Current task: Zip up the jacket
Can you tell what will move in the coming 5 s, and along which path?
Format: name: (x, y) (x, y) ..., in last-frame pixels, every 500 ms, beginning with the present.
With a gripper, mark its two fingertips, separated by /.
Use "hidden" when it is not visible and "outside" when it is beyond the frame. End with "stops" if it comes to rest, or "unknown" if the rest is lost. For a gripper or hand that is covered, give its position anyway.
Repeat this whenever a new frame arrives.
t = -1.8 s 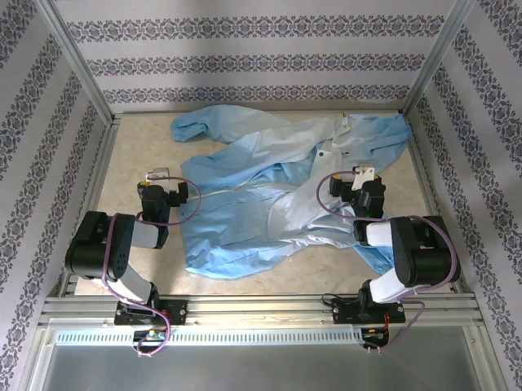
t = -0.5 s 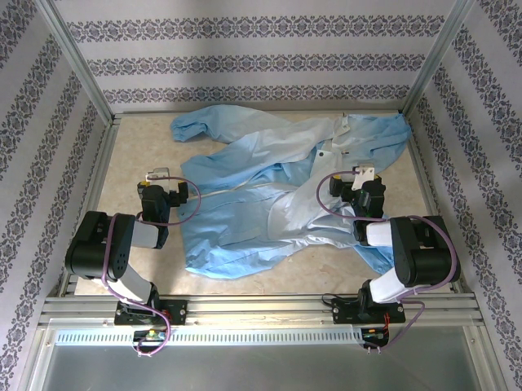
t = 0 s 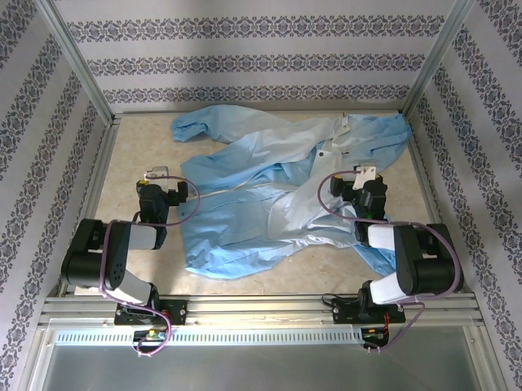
light blue jacket: (283, 187) (283, 187) (283, 187) (282, 187) (272, 189) (267, 188) (266, 185) (267, 181) stops
robot's left gripper: (150, 180)/(179, 179) (168, 158)/(191, 159) (222, 159)/(242, 162) (213, 179)/(231, 178) (194, 208)/(211, 205) (208, 225)/(224, 222) (220, 220)/(231, 221) (222, 222)/(231, 221) (237, 225)/(244, 224) (209, 221)/(224, 221) (224, 243)/(241, 250)
robot's right gripper: (338, 174)/(367, 174) (316, 161)/(338, 160) (295, 193)/(304, 193) (295, 188)/(300, 189) (291, 175)/(295, 176) (266, 164)/(274, 164) (295, 205)/(302, 204) (291, 188)/(291, 188) (291, 175)/(291, 175) (292, 181)/(296, 181) (279, 233)/(282, 232)

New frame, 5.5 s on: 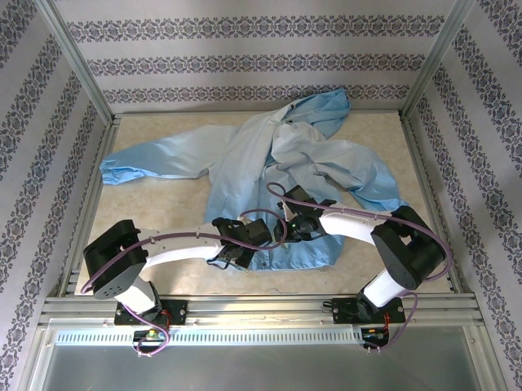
robot's left gripper: (229, 250)/(244, 257) (229, 248)/(229, 248) (228, 243)/(228, 243) (235, 237)/(235, 237) (236, 237)/(236, 237) (236, 238)/(236, 238) (232, 241)/(232, 241) (224, 243)/(232, 240) (228, 236)/(234, 234) (221, 254)/(228, 252) (219, 252)/(225, 249)
robot's right gripper: (277, 238)/(280, 237) (286, 233)/(289, 233) (283, 229)/(292, 229) (273, 230)/(282, 229) (255, 235)/(264, 236) (251, 242)/(262, 245) (250, 242)/(250, 242) (250, 237)/(250, 237) (244, 229)/(244, 229) (243, 230)/(244, 230) (243, 224)/(244, 224)

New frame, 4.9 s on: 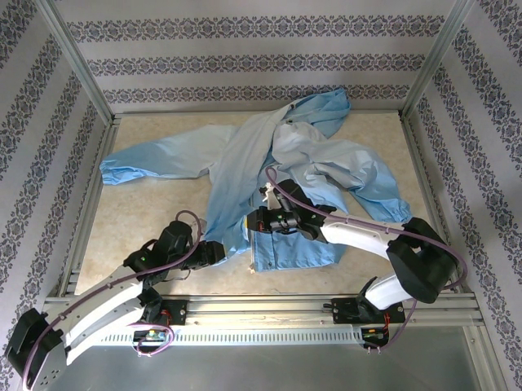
robot's left gripper: (219, 254)/(225, 252) (222, 242)/(228, 241) (226, 241)/(234, 238) (229, 235)/(229, 235) (227, 233)/(227, 233) (228, 232)/(228, 232) (227, 232)/(227, 232) (217, 230)/(225, 228) (224, 240)/(232, 239) (226, 239)/(230, 239) (226, 233)/(226, 233)
robot's right gripper: (245, 224)/(245, 224) (242, 222)/(242, 222) (242, 219)/(242, 219) (242, 218)/(248, 219) (240, 225)/(249, 226) (241, 226)/(249, 227) (243, 225)/(244, 225) (247, 228)/(247, 228) (246, 225)/(246, 225) (245, 224)/(245, 225) (246, 217)/(254, 218)

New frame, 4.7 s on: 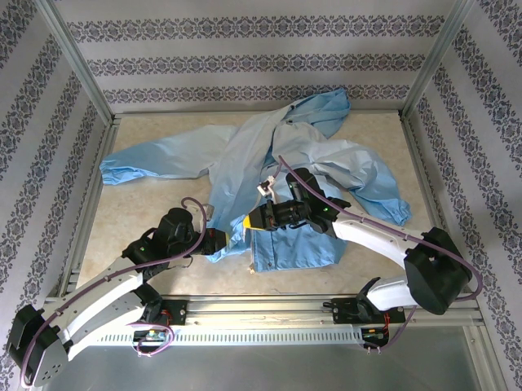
robot's left gripper: (229, 238)/(229, 238) (225, 232)/(225, 232) (226, 231)/(226, 231) (229, 232)/(229, 232) (229, 231)/(229, 231) (213, 220)/(218, 219) (232, 243)/(233, 243) (237, 237)/(240, 237) (241, 234)/(244, 232) (243, 232)/(244, 231) (243, 236)/(244, 236)
robot's right gripper: (244, 224)/(244, 224) (242, 223)/(252, 222) (249, 230)/(261, 229) (243, 233)/(253, 232) (244, 229)/(244, 229) stops

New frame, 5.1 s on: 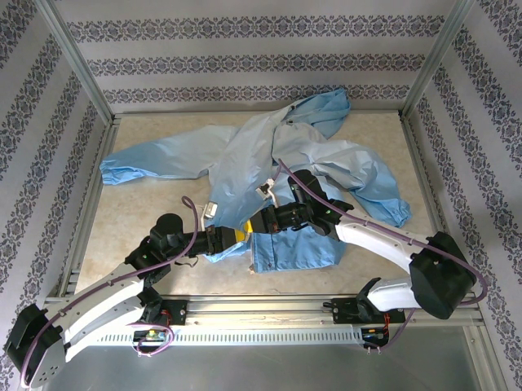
robot's left gripper: (243, 237)/(244, 236) (236, 236)/(236, 236) (217, 242)/(217, 242) (209, 247)/(209, 247) (209, 248)/(209, 248) (217, 249)/(217, 249) (250, 248)/(250, 248) (260, 255)/(260, 255) (260, 255)/(260, 255) (262, 254)/(262, 254) (254, 229)/(254, 229)
robot's right gripper: (245, 229)/(245, 229) (251, 229)/(258, 228) (264, 256)/(276, 254) (260, 262)/(277, 258) (258, 266)/(273, 261) (269, 254)/(269, 254) (276, 246)/(277, 246) (267, 259)/(277, 256) (265, 261)/(279, 258) (272, 265)/(273, 265) (275, 239)/(275, 239)

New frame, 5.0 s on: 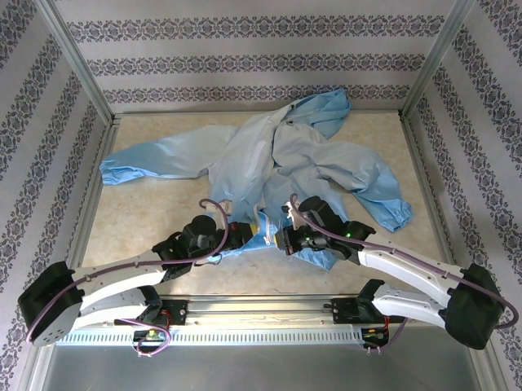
robot's left gripper: (254, 228)/(254, 228) (255, 222)/(255, 222) (254, 217)/(254, 217) stops
robot's right gripper: (275, 239)/(275, 239) (272, 228)/(272, 228) (270, 226)/(270, 226) stops

